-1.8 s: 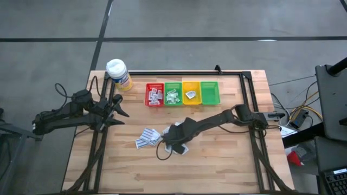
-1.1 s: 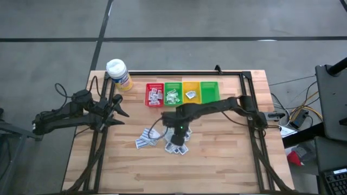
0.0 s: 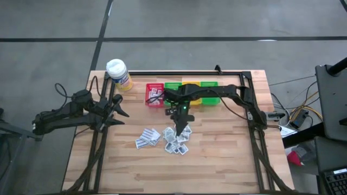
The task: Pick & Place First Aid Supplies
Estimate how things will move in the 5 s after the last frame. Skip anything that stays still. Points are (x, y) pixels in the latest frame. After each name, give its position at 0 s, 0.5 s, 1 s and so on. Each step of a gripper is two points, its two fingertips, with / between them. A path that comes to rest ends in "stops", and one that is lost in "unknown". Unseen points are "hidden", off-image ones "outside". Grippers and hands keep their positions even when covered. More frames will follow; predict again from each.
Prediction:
small white wipe packet: (179, 136) (178, 132) hidden hidden hidden hidden hidden hidden hidden (189, 99) (189, 99)
robot's right gripper: (178, 136)/(178, 136) (176, 131)/(176, 131) (185, 99)/(185, 99) (189, 85)/(189, 85) (190, 90)/(190, 90) (189, 94)/(189, 94) (187, 94)/(187, 94) (184, 99)/(184, 97) (185, 127)/(183, 125) (182, 136)/(180, 132) (184, 145)/(182, 140)

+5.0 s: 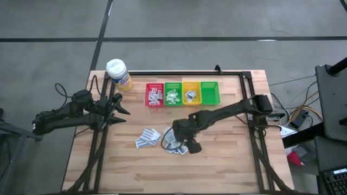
small white wipe packet: (183, 150) (183, 150) (183, 150) (186, 151) (187, 152) (188, 152) (189, 152) (190, 152) stops
small white wipe packet: (177, 149) (177, 149) (177, 149) (183, 152) stops
robot's right gripper: (184, 145)/(182, 140) (184, 150)/(182, 146) (184, 151)/(182, 147) (190, 155)/(189, 151) (190, 154)/(188, 150) (188, 150)/(187, 147) (190, 152)/(189, 148) (192, 151)/(191, 149) (191, 149)/(191, 149) (193, 145)/(193, 145) (195, 144)/(195, 144)

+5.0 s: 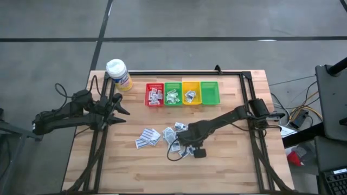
small white wipe packet: (191, 151) (191, 150) (191, 150) (191, 150) hidden hidden hidden (191, 128) hidden (186, 112) (187, 99)
robot's right gripper: (195, 144)/(195, 144) (195, 150)/(194, 147) (192, 148)/(192, 143) (195, 149)/(194, 144) (200, 143)/(200, 140) (201, 143)/(201, 143) (200, 140)/(200, 140) (198, 136)/(198, 136) (189, 123)/(189, 123) (185, 111)/(185, 111) (185, 95)/(185, 95)

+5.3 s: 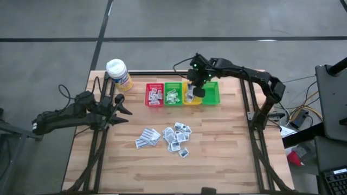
small white wipe packet: (190, 87) (193, 88) (192, 92) (191, 96) (192, 98) hidden hidden (191, 98) stops
robot's left gripper: (135, 115)/(132, 121) (136, 114)/(133, 120) (136, 113)/(133, 119) (136, 113)/(133, 119) (136, 113)/(133, 119) (137, 113)/(134, 118) (150, 113)/(148, 118) (160, 109)/(159, 115) (168, 121)/(169, 127) (172, 127)/(174, 133) (170, 130)/(172, 136)
robot's right gripper: (191, 85)/(191, 85) (195, 84)/(195, 84) (192, 93)/(192, 93) (191, 94)/(191, 94) (191, 95)/(191, 93) (185, 96)/(185, 94) (182, 102)/(182, 100) (196, 107)/(196, 105) (204, 110)/(204, 107) (210, 111)/(209, 109) (210, 111)/(210, 108)

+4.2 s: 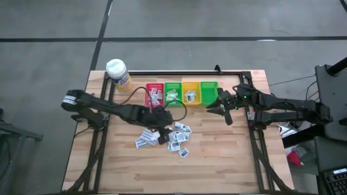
robot's left gripper: (171, 125)/(173, 131) (172, 128)/(174, 134) (170, 131)/(172, 137) (169, 133)/(171, 138) (168, 133)/(170, 138) (168, 133)/(170, 139) (169, 134)/(171, 139) (169, 135)/(170, 138) (169, 138)/(169, 138) (169, 137)/(169, 138) (168, 146)/(168, 148)

